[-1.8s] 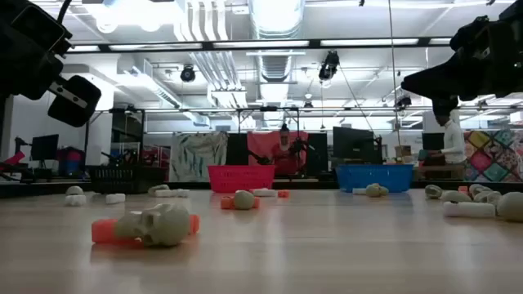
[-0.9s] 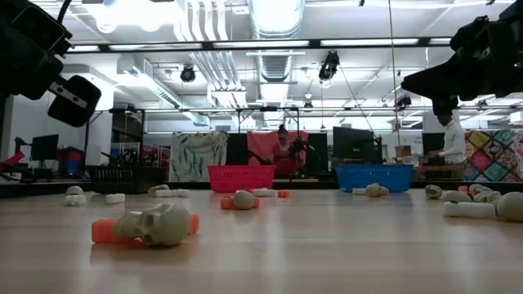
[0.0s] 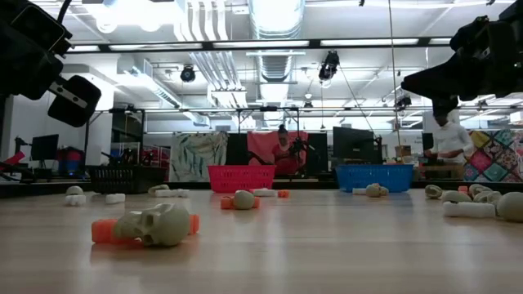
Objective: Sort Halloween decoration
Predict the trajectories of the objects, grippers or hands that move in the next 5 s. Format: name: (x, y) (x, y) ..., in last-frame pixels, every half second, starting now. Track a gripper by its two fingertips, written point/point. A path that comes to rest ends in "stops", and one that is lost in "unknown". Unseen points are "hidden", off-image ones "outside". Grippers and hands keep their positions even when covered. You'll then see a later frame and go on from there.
robot's left gripper: (32, 58)/(32, 58) (32, 58)/(32, 58) (32, 58)/(32, 58) (32, 58)/(32, 58) outside outside outside outside outside (142, 47)/(142, 47) (158, 61)/(158, 61)
robot's right gripper: (403, 98)/(401, 101) (403, 98)/(401, 101) (403, 98)/(401, 101) (404, 100)/(401, 100) (404, 98)/(401, 96) (400, 54)/(398, 59) (400, 51)/(398, 58) (388, 46)/(386, 53) (372, 70)/(373, 77) (379, 84)/(381, 89) (377, 119)/(379, 123)

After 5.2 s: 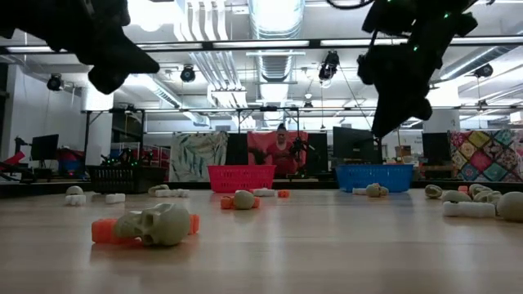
beige toy skull: (377, 190) (377, 190) (377, 190) (376, 190) (375, 190) (371, 185) (341, 156) (281, 127) (249, 139) (246, 151) (242, 163)
robot's left gripper: (157, 71)/(157, 71) (167, 76)/(167, 76) (169, 76)/(169, 76) (170, 78)/(170, 78) (174, 85)/(174, 85) (177, 97)/(177, 97) (185, 85)/(185, 85) (184, 60)/(184, 60) (171, 27)/(171, 27) stops
robot's right gripper: (374, 136)/(377, 138) (373, 151)/(370, 151) (380, 174)/(374, 172) (383, 191)/(377, 186) (385, 198)/(381, 195) (383, 195)/(383, 195) (355, 164)/(355, 164) (278, 128)/(278, 128) (246, 149)/(246, 149) (246, 167)/(246, 167) (249, 169)/(250, 169)

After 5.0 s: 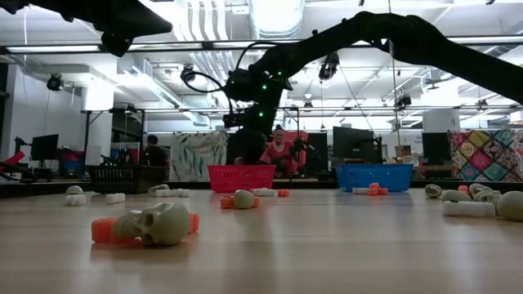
white toy bone: (115, 198) (115, 198) (115, 198) (115, 198) (115, 198) (115, 198) (115, 198) (116, 198) (117, 198) (122, 190) (129, 170)
robot's left gripper: (170, 28)/(170, 28) (170, 28)/(170, 28) (174, 36)/(174, 36) (178, 54)/(178, 54) (149, 108)/(149, 108) (126, 149)/(126, 149) (120, 174)/(123, 175) (113, 191)/(120, 197) (123, 197)/(127, 200) (132, 189)/(133, 189) (144, 157)/(144, 157)
robot's right gripper: (249, 169)/(250, 169) (249, 165)/(250, 164) (259, 130)/(260, 131) (273, 86)/(273, 88) (292, 60)/(292, 64) (287, 66)/(287, 69) stops

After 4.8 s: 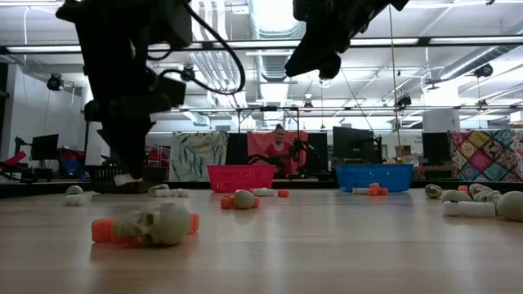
white toy bone: (127, 179) (131, 157) (135, 136) hidden hidden hidden hidden hidden hidden hidden hidden
robot's left gripper: (138, 174)/(138, 174) (153, 131)/(153, 131) (145, 126)/(145, 126) (136, 152)/(136, 152) (134, 175)/(134, 175) (134, 178)/(135, 178) (133, 177)/(136, 179) (146, 142)/(150, 143) (185, 93)/(188, 90) (192, 82)/(194, 77) (199, 83)/(201, 79)
robot's right gripper: (288, 69)/(289, 73) (293, 76)/(293, 80) (303, 95)/(304, 99) (303, 95)/(303, 99) (303, 96)/(304, 99) (303, 97)/(303, 100) (302, 97)/(303, 100) (305, 99)/(306, 102) (353, 127)/(355, 129) (425, 140)/(427, 141) (450, 145)/(451, 146)

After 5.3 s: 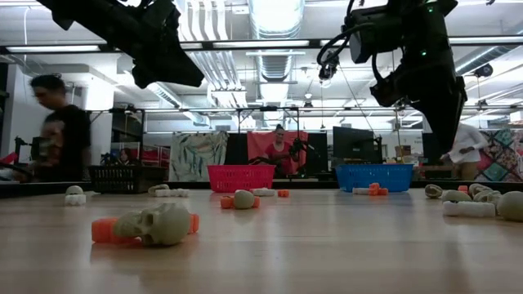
orange toy bone: (463, 190) (463, 190) (463, 190) (463, 190) (463, 190) hidden hidden hidden hidden (448, 183) (438, 191)
robot's right gripper: (448, 147)/(449, 147) (435, 147)/(437, 149) (455, 155)/(459, 155) (453, 166)/(454, 164) (471, 177)/(470, 174) (465, 184)/(465, 181) (465, 193)/(464, 188) (468, 200)/(466, 195) (462, 191)/(461, 189) (435, 152)/(434, 151) (383, 126)/(384, 126)

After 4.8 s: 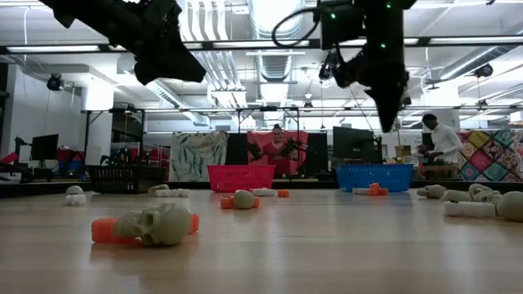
orange toy bone: (438, 191) (438, 191) (438, 191) (438, 191) (438, 191) (423, 178) (394, 159) (372, 157) (359, 159) (355, 163) hidden
robot's right gripper: (387, 130)/(387, 131) (411, 142)/(410, 142) (447, 173)/(437, 172) (444, 188)/(433, 184) (442, 196)/(435, 193) (439, 186)/(438, 186) (363, 132)/(363, 132) (351, 149)/(351, 149) (365, 160)/(365, 160) (360, 170)/(360, 170) (365, 176)/(365, 176)

